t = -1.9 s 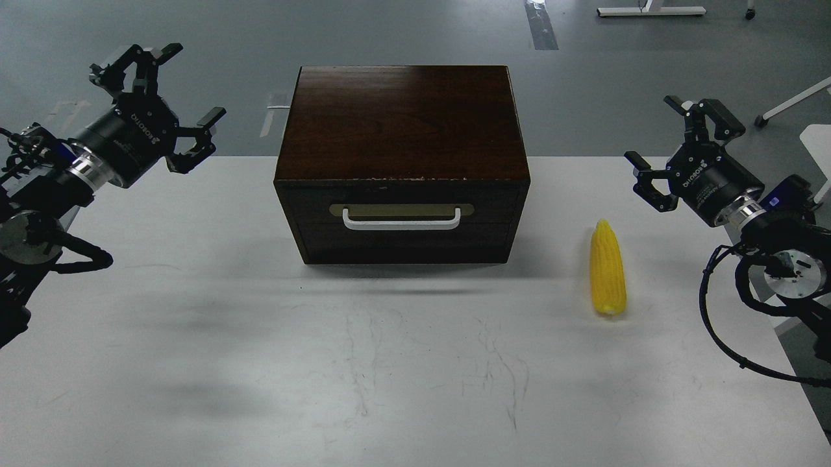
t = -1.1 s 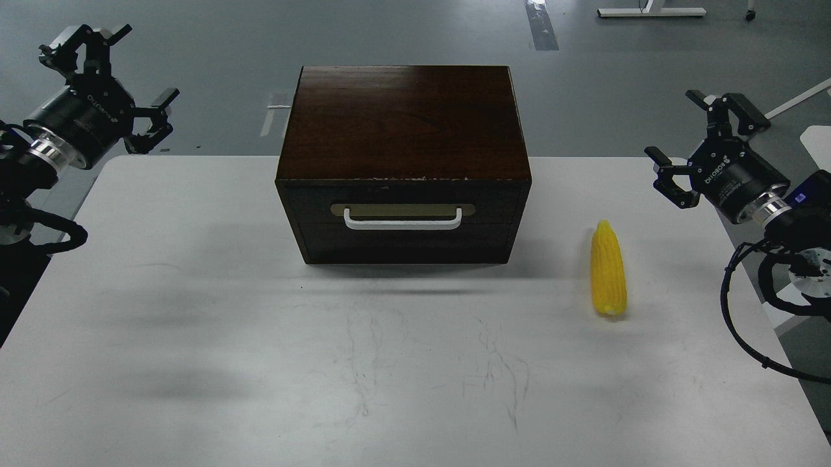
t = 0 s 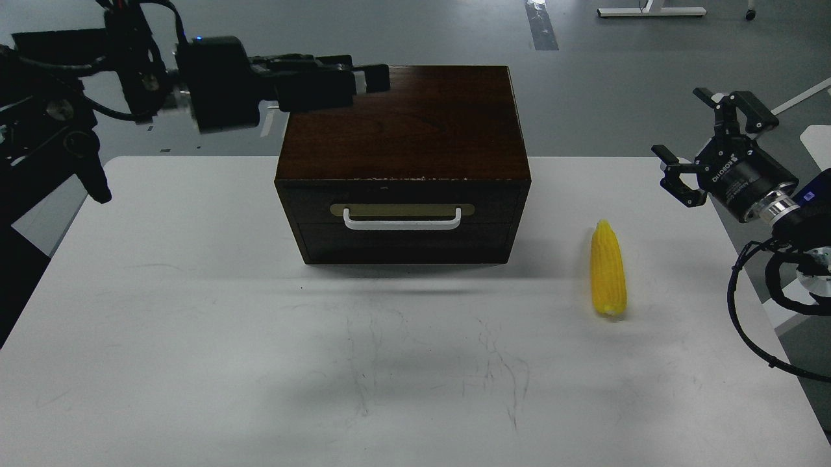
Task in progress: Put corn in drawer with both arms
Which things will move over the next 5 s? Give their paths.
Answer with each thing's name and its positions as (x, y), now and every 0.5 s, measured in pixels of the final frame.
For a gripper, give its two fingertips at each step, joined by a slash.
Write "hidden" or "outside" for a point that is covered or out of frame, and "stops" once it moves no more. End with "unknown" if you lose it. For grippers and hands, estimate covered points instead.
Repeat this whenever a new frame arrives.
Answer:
wooden drawer with white handle: (403, 208) (403, 208) (403, 208) (403, 208) (403, 208) (403, 213) (402, 226) (402, 238) stops
robot's left gripper: (382, 63)/(351, 57) (445, 243)/(428, 183) (414, 264)/(405, 206) (407, 274)/(400, 218) (407, 276)/(400, 220) (410, 291)/(405, 235) (418, 328)/(422, 267) (420, 353)/(428, 289) (420, 346)/(428, 282) (412, 318)/(420, 251) (449, 111)/(414, 99)
robot's right gripper: (699, 92)/(658, 144) (719, 84)/(677, 138) (735, 82)/(692, 137) (732, 87)/(690, 141) (726, 90)/(684, 144) (727, 89)/(684, 143) (728, 89)/(685, 143) (728, 91)/(686, 145) stops

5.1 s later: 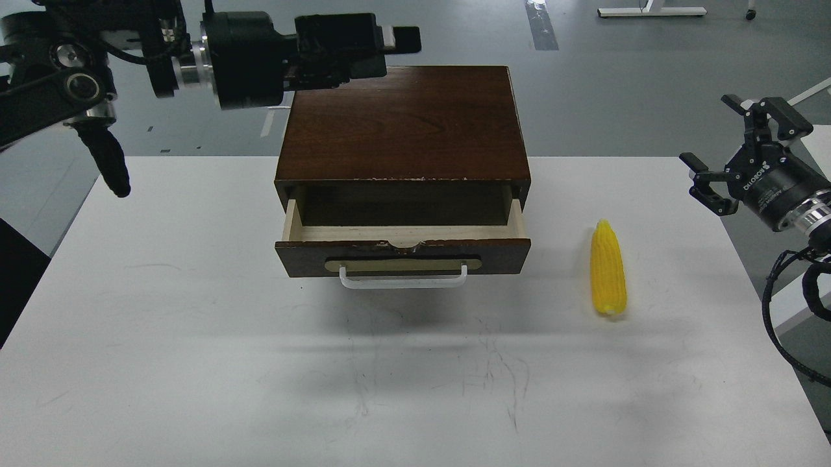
yellow corn cob: (608, 269) (608, 269) (608, 269) (608, 269) (607, 268) (606, 267) (610, 233) (530, 118) (473, 146) (428, 193) (428, 213)
robot's left gripper: (428, 57)/(396, 72) outside/(264, 34) (224, 15)/(261, 76) (224, 21)/(263, 80) (228, 23)/(267, 82) (229, 23)/(268, 82) (227, 22)/(266, 82) (219, 13)/(261, 73) stops
robot's right gripper: (728, 98)/(687, 151) (708, 110)/(677, 163) (679, 143)/(695, 179) (597, 251)/(633, 264) (593, 268)/(630, 279) (597, 279)/(613, 283) (602, 251)/(613, 253) (549, 141)/(560, 137) (455, 153)/(461, 137) (450, 209)/(449, 190) (461, 235)/(458, 200)

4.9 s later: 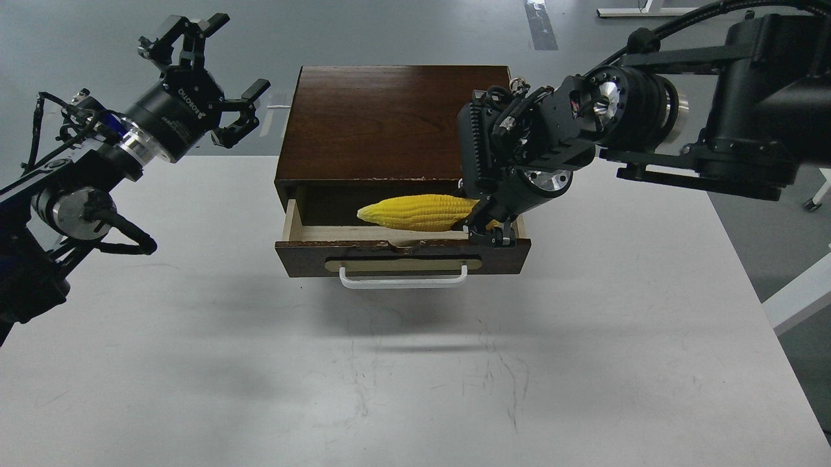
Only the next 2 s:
robot's right gripper: (460, 233)/(457, 200) (462, 236)/(459, 196) (450, 214)/(451, 167) (461, 41)/(497, 49) outside/(589, 59)

